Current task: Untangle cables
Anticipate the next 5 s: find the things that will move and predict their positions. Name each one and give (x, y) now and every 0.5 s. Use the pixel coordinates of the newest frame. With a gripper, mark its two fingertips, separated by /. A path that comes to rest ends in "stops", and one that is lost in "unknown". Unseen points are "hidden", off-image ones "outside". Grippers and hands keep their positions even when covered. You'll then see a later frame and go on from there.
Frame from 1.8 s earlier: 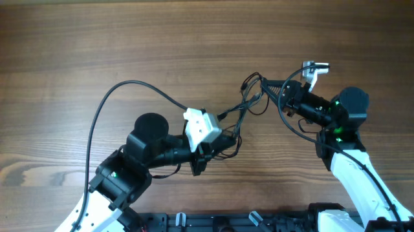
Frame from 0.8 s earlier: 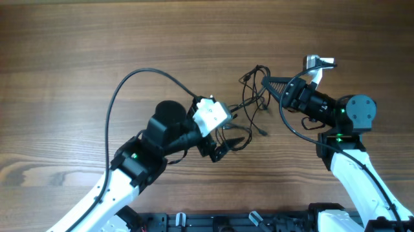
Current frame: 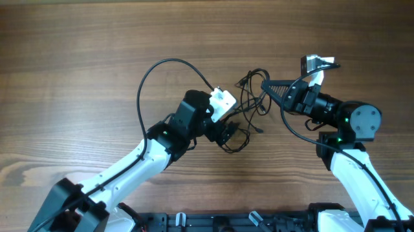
long thin black cable: (246, 114) (241, 116) (228, 116) (219, 121) (216, 97) (216, 88) (220, 83) (224, 78) (225, 78) (226, 84) (209, 77)
black cable with small plugs: (248, 111) (244, 113) (231, 115) (219, 122) (217, 99) (217, 90) (221, 84) (225, 80) (227, 80) (227, 86) (211, 78)
thicker black USB cable: (248, 107) (245, 108) (238, 106) (224, 118) (221, 94) (221, 84) (225, 78) (228, 73) (229, 73) (231, 77) (214, 72)
robot's left gripper: (217, 99)/(238, 123) (227, 111)/(227, 111) (212, 96)/(212, 96) (196, 95)/(196, 95) (196, 72)/(196, 72) (197, 62)/(197, 62) (206, 53)/(206, 53) (213, 51)/(213, 51) (214, 52)/(214, 52) (211, 55)/(211, 55) (184, 53)/(184, 53)
robot's right gripper: (263, 84)/(263, 84) (262, 87)/(262, 87) (263, 80)/(261, 87) (265, 75)/(262, 88) (263, 81)/(258, 92) (262, 83)/(258, 92) (258, 84)/(255, 90) (255, 84)/(253, 88) stops

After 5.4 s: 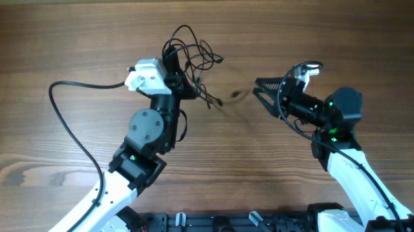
long thin black cable: (194, 68) (213, 77) (231, 94) (239, 106) (244, 115) (229, 96) (216, 76) (218, 74) (249, 94) (255, 106) (232, 96)
black cable with small plugs: (196, 69) (214, 79) (231, 95) (240, 106) (245, 115) (231, 96) (216, 77) (219, 75) (249, 95) (256, 106) (235, 96)
thicker black USB cable: (199, 65) (215, 70) (235, 80) (245, 91) (254, 101) (238, 84) (223, 67) (224, 64) (252, 81) (260, 91) (245, 80)
robot's left gripper: (173, 48)/(173, 48) (202, 51)/(202, 51) (224, 61)/(224, 62) (252, 86)/(252, 86) (253, 89)/(253, 89) (224, 56)/(224, 56) (209, 42)/(209, 42) (208, 39)/(208, 39) (250, 65)/(250, 65) (263, 81)/(263, 81) (222, 58)/(222, 58)
robot's right gripper: (257, 80)/(254, 90) (258, 80)/(257, 80) (255, 88)/(257, 80) (255, 82)/(258, 82) (256, 79)/(260, 85) (261, 77)/(265, 87) (258, 85)/(262, 80) (252, 92)/(256, 81) (245, 86)/(252, 81) (263, 76)/(273, 94) (282, 81)/(290, 102)

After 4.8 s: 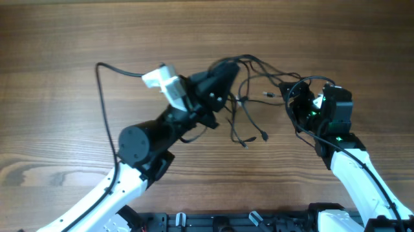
long thin black cable: (241, 101) (216, 87) (226, 90) (254, 111) (238, 105) (200, 103) (193, 100) (193, 97) (193, 95) stops
black cable with small plugs: (244, 99) (218, 88) (228, 92) (254, 113) (239, 105) (204, 102) (193, 103) (188, 105) (182, 107) stops
thicker black USB cable: (257, 83) (220, 75) (233, 78) (259, 94) (254, 84) (234, 79) (225, 92) (220, 109) (215, 127) (213, 130) (213, 130)
robot's left gripper: (236, 65)/(236, 65) (221, 58)/(221, 58) (231, 58)/(231, 58) (273, 93)/(273, 93) (246, 74)/(246, 74) (205, 62)/(205, 62) (176, 76)/(203, 79) (144, 103)/(179, 99) (96, 126)/(126, 107) (93, 128)/(122, 108) (94, 129)/(123, 109)
robot's right gripper: (282, 85)/(290, 107) (265, 78)/(276, 82) (247, 94)/(254, 82) (262, 64)/(269, 73) (277, 74)/(288, 95) (275, 73)/(288, 92) (256, 75)/(270, 80) (254, 80)/(273, 88) (252, 82)/(275, 83) (240, 73)/(266, 73) (187, 101)/(206, 83)

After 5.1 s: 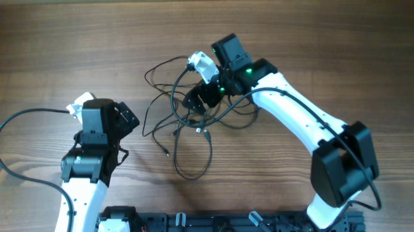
black cable with small plugs: (181, 108) (181, 108) (181, 106) (202, 102) (225, 88) (253, 78) (313, 95) (374, 111) (391, 123) (392, 132) (394, 142)
robot's right gripper: (184, 104)/(202, 85) (176, 108)/(188, 92) (182, 111)/(182, 111) (194, 98)/(194, 98) (214, 69)/(214, 69) (288, 19)/(288, 19) (406, 14)/(406, 14) outside outside outside outside

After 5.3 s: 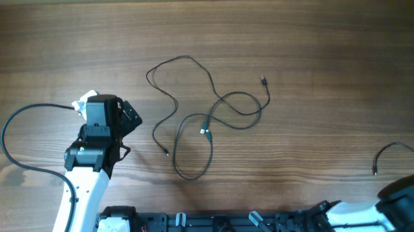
thicker black USB cable: (213, 130) (213, 130) (213, 130) (213, 130) (213, 130) (213, 130) (213, 130) (213, 130) (213, 130) (213, 129) (220, 110)
robot's right gripper: outside outside (381, 43)/(390, 62) (289, 49)/(303, 62) (219, 75)/(240, 89) (185, 93)/(210, 110) (188, 99)/(213, 118) (184, 100)/(208, 119) (179, 107)/(199, 123) (187, 109)/(190, 112) (199, 96)/(199, 96)

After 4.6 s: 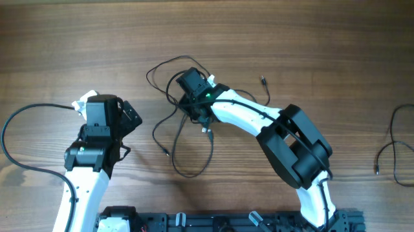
thicker black USB cable: (213, 128) (222, 105) (283, 58) (351, 72) (401, 77) hidden (381, 68) (383, 76) (384, 81) stops
robot's right gripper: (188, 109)/(189, 109) (203, 80)/(203, 80) outside outside outside outside outside (392, 12)/(413, 38) (332, 27)/(350, 48) (250, 45)/(273, 51) (189, 75)/(211, 71)

